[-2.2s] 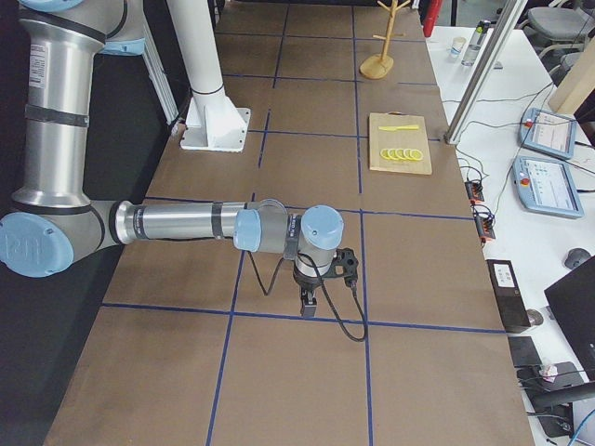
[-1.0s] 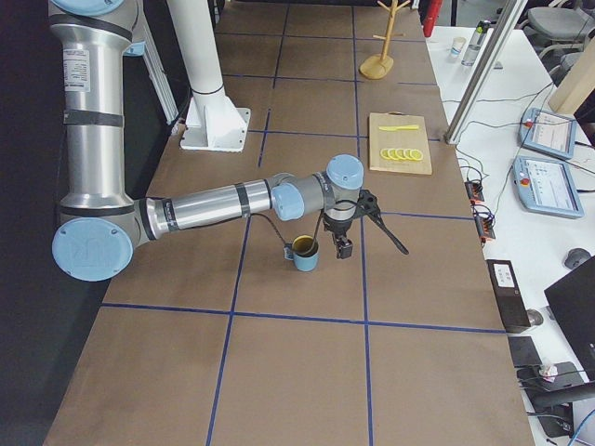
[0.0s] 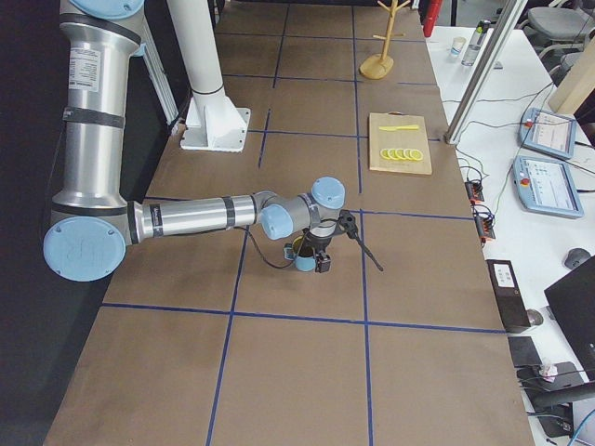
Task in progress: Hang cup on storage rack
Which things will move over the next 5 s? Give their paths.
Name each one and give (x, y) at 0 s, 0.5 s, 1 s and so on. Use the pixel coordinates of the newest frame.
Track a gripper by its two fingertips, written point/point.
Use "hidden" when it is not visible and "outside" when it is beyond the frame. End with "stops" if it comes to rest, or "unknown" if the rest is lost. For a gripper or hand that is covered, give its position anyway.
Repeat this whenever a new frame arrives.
blue cup with yellow inside: (304, 254) (306, 247) (307, 240) (309, 234) (313, 198) (318, 162) (323, 125) (319, 122) stops
robot's right gripper: (309, 246)/(319, 270) (307, 254)/(316, 276) (310, 262)/(311, 266) (312, 245)/(312, 246) (318, 198)/(318, 199) (320, 153)/(320, 154) (319, 128)/(319, 129) (314, 125)/(314, 126) (318, 124)/(313, 131) (328, 111)/(320, 125) (337, 130)/(335, 148)

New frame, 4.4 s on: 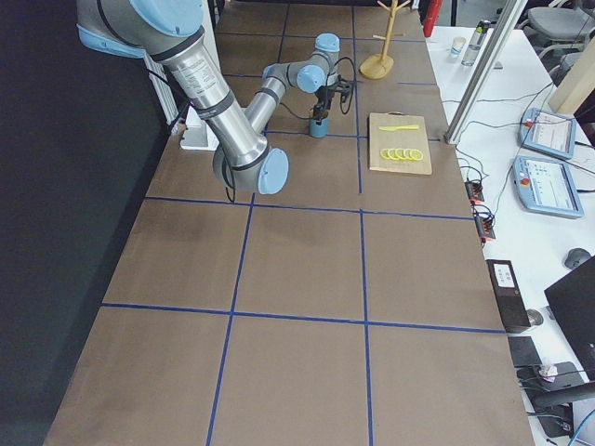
robot's left gripper: (335, 2)/(332, 10) (335, 2)/(332, 10) (335, 2)/(332, 10) (336, 1)/(333, 9) outside/(338, 7) outside/(341, 7) (348, 23)/(338, 27) (342, 57)/(329, 62) (332, 88)/(316, 93) (320, 109)/(303, 115) (317, 118)/(300, 124)
robot's right gripper: (327, 111)/(319, 125) (336, 126)/(333, 143) (338, 182)/(342, 205) (309, 244)/(317, 272) (291, 262)/(297, 292) stops

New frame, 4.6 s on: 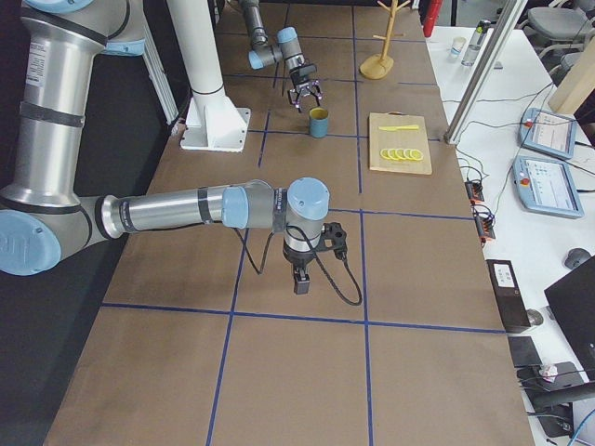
blue cup with yellow inside: (318, 123) (318, 123) (318, 124) (318, 124) (323, 118) (328, 111) (348, 89) (368, 67) (384, 48) (397, 31) (399, 21)
robot's left gripper: (319, 112)/(302, 118) (317, 119)/(300, 125) (317, 121)/(301, 127) (314, 125)/(307, 127) (313, 122)/(310, 123) (320, 113)/(318, 113) (336, 98)/(337, 97) (360, 71)/(362, 68) (379, 48)/(383, 44) (392, 31)/(396, 28) (392, 22)/(395, 18)

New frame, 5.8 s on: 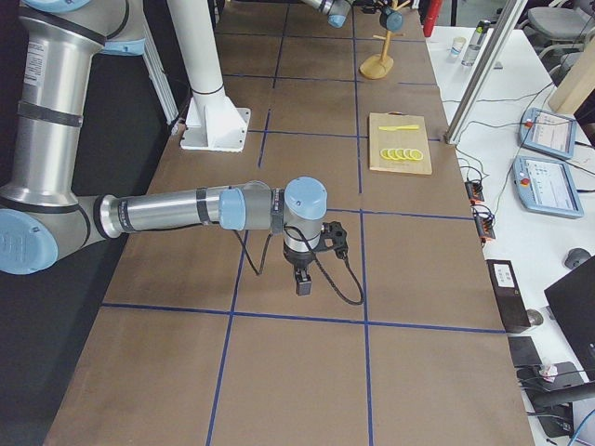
robot's left gripper: (385, 21)/(388, 17) (386, 18)/(389, 15) (384, 19)/(387, 16) (383, 23)/(386, 19) (378, 28)/(389, 14) (376, 27)/(389, 10) (370, 28)/(382, 13) (371, 26)/(379, 17) (381, 18)/(383, 15) (384, 15)/(381, 18) (383, 11)/(380, 13)

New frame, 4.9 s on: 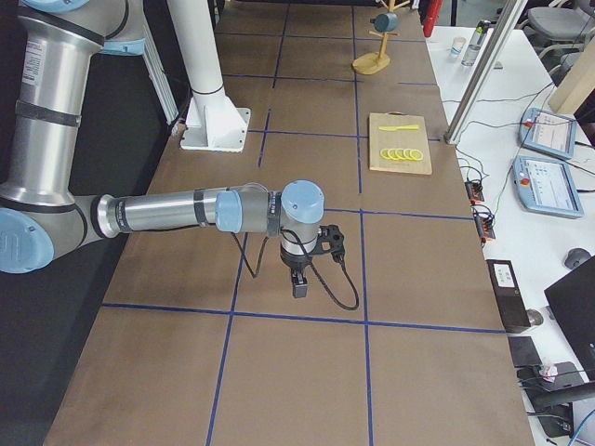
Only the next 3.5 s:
robot's left gripper: (384, 13)/(380, 16) (377, 12)/(374, 13) (371, 14)/(366, 18) (370, 12)/(365, 19) (361, 5)/(358, 12) (344, 2)/(342, 9) outside/(335, 7) outside/(334, 7)

